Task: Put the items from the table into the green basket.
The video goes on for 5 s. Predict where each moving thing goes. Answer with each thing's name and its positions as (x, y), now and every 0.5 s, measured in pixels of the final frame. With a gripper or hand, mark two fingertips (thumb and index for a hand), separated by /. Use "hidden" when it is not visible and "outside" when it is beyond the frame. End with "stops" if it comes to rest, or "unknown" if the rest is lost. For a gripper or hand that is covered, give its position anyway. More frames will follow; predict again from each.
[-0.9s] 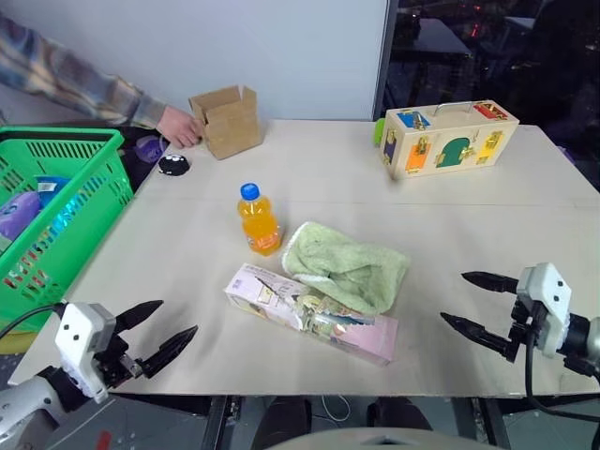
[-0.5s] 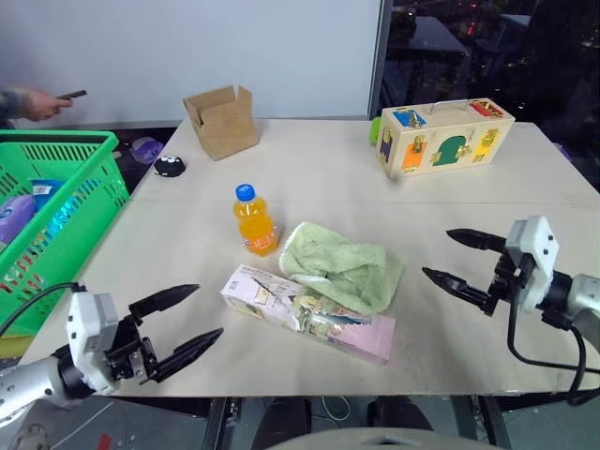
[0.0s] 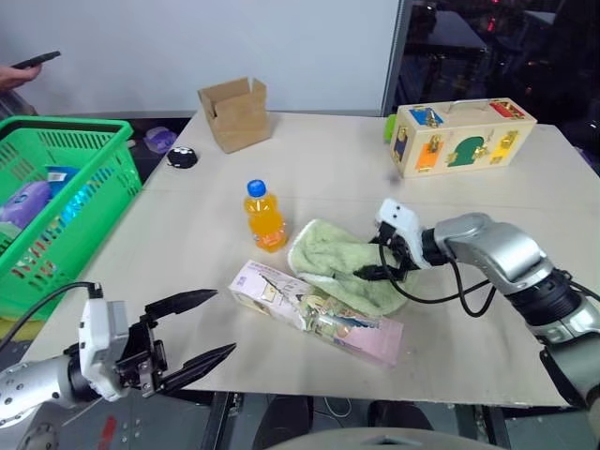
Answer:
light green towel: (351, 266) (377, 247) (472, 256) (547, 263) (532, 252) (525, 246) (525, 247) (536, 254) (546, 266) (567, 279) (574, 307)
long pink toy package: (316, 313) (327, 311) (314, 315) (304, 318) (294, 323) (290, 323) (291, 323) (328, 289) (302, 108) (45, 75) hidden
orange soda bottle: (265, 218) (279, 214) (260, 222) (244, 228) (228, 233) (218, 234) (219, 234) (232, 227) (241, 224) (258, 218) (284, 212)
black smartphone: (34, 62) (58, 48) (27, 64) (2, 76) hidden hidden hidden hidden (1, 77) hidden (75, 51)
left gripper: (217, 292)/(236, 344) (254, 275)/(278, 329) (269, 264)/(285, 318) (276, 256)/(287, 307) (283, 276)/(279, 330) (272, 294)/(257, 348) (273, 303)/(264, 339) (296, 278)/(292, 300) (277, 157)/(290, 167) (66, 118)/(76, 118) outside
right gripper: (366, 244)/(353, 273) (394, 226)/(392, 231) (482, 233)/(475, 239) (564, 231)/(543, 247) (575, 207)/(527, 241) (417, 252)/(405, 315) (398, 266)/(392, 329) (403, 248)/(390, 309) (417, 158)/(394, 215) (303, 156)/(286, 212) (279, 171)/(263, 228)
person's hand: (39, 68)/(33, 76) (28, 52)/(69, 53) outside outside outside outside outside outside outside outside (62, 49)/(80, 58)

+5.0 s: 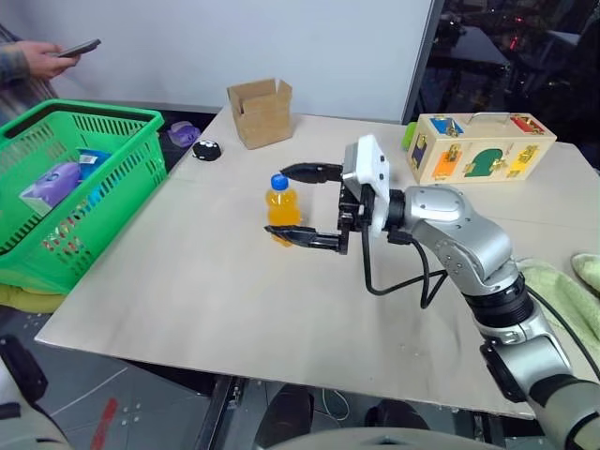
light green towel: (574, 307) (572, 303) (567, 288) (562, 273) (553, 268) (550, 266) (552, 281) (556, 295) (555, 294) (555, 290) (559, 288)
orange soda bottle: (284, 212) (277, 213) (265, 217) (252, 220) (248, 221) (222, 192) (45, 127) (3, 183) (5, 201) hidden hidden
black smartphone: (75, 51) (67, 53) (45, 65) (23, 77) (14, 81) (10, 82) (38, 70) (67, 61) (65, 61) (56, 62) (52, 64)
left gripper: outside outside outside (226, 214)/(254, 236) (241, 215)/(267, 231) (223, 185)/(250, 199) outside (0, 173)/(6, 175) (1, 173)/(11, 176) (39, 167)/(60, 174) (99, 156)/(137, 167)
right gripper: (279, 171)/(263, 228) (291, 178)/(278, 233) (327, 188)/(311, 237) (363, 198)/(343, 242) (364, 199)/(344, 246) (343, 195)/(325, 244) (271, 168)/(253, 225) (249, 161)/(230, 219) (252, 160)/(229, 212) (276, 162)/(252, 211) (313, 172)/(290, 216)
person's hand: (62, 49)/(80, 58) (54, 51)/(72, 60) (30, 64)/(50, 72) (7, 77)/(27, 84) (1, 82)/(14, 88) (0, 85)/(8, 91) (23, 68)/(41, 76) (51, 55)/(71, 65) (50, 56)/(68, 66) (41, 58)/(60, 68) (37, 60)/(56, 70)

